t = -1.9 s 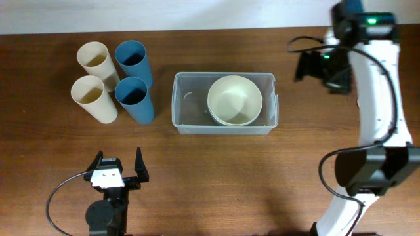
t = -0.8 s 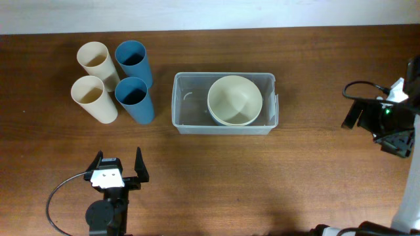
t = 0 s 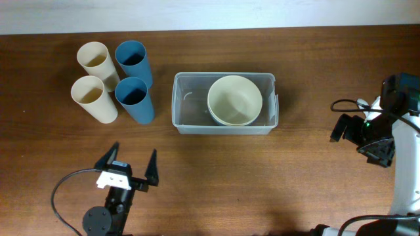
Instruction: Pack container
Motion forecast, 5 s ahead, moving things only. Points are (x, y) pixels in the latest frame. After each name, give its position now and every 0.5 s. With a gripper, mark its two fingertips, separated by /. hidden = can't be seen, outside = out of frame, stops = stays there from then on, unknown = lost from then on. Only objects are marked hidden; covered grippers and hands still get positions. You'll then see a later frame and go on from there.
robot's left gripper: (117, 142)/(152, 148) (123, 129)/(161, 147) (132, 101)/(167, 130) (124, 100)/(160, 109) (119, 107)/(155, 109) (120, 95)/(156, 98) (126, 87)/(160, 90) (130, 96)/(162, 99) stops

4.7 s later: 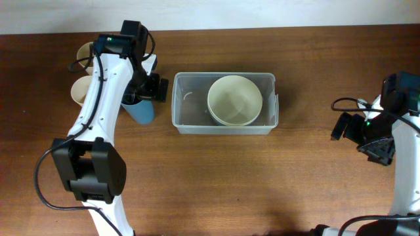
blue cup: (135, 100) (135, 100) (135, 101) (135, 101) (136, 103) (135, 90) (152, 72) (160, 68) (168, 67) (177, 76) (185, 85)
robot's left gripper: (130, 97)/(162, 100) (135, 102)/(165, 106) (141, 103)/(166, 107) (148, 105)/(156, 106) (150, 104)/(150, 104) (147, 92)/(147, 92) (167, 77)/(168, 77) (185, 68)/(185, 68) (189, 71)/(189, 72) (194, 81)/(194, 81) (197, 88)/(197, 88)

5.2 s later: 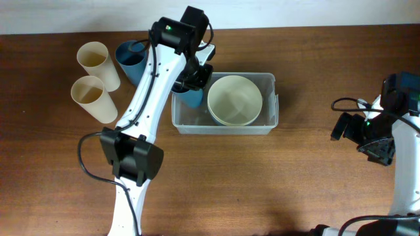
robot's left gripper: (199, 87)/(199, 87) (199, 84)/(202, 85) (201, 82)/(201, 83) (199, 85)/(199, 85) (194, 87)/(194, 87) (191, 86)/(197, 88) (188, 78)/(201, 84) (164, 41)/(200, 52) (106, 34)/(145, 37) (121, 41)/(155, 46) (125, 48)/(158, 53)

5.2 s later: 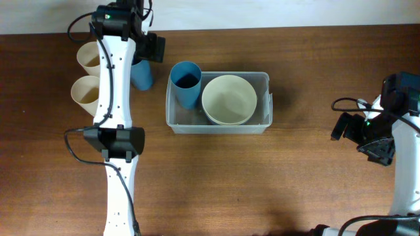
blue cup: (134, 64) (134, 64) (134, 65) (134, 66) (125, 46) (127, 38) (147, 47) (167, 56) (173, 61) (177, 65) (180, 68)
robot's left gripper: (127, 50)/(159, 55) (133, 55)/(157, 59) (143, 57)/(148, 58) (146, 58)/(146, 58) (142, 40)/(142, 40) (123, 23)/(123, 23) (156, 56)/(156, 56) (167, 56)/(167, 56) (179, 51)/(179, 51) (177, 54)/(177, 54) (179, 55)/(179, 55)

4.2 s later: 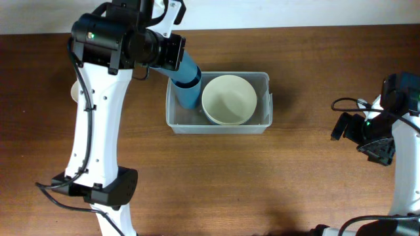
blue cup: (176, 63) (179, 66) (181, 69) (183, 73) (185, 77) stops
robot's left gripper: (179, 53)/(179, 53) (177, 54)/(177, 54) (176, 53)/(182, 55) (163, 46)/(188, 52) (71, 50)/(116, 44) (31, 101)/(64, 73) (57, 109)/(86, 83) (59, 118)/(84, 93) (60, 121)/(85, 96) (62, 122)/(87, 98) (66, 125)/(90, 102)

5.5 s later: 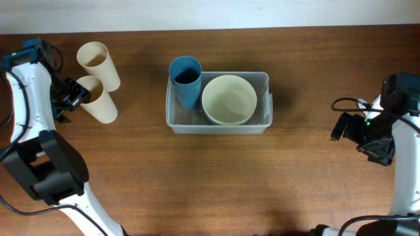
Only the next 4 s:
cream cup: (94, 99) (92, 105) (93, 102) (98, 85) (151, 84) (167, 88) (173, 91) (180, 94) (180, 96)
robot's left gripper: (72, 120)/(87, 106) (82, 117)/(82, 117) (69, 112)/(69, 112) (79, 97)/(79, 97) (134, 91)/(134, 91) (150, 95)/(150, 95) (153, 96)/(153, 96) (165, 97)/(165, 97) (164, 98)/(164, 98)

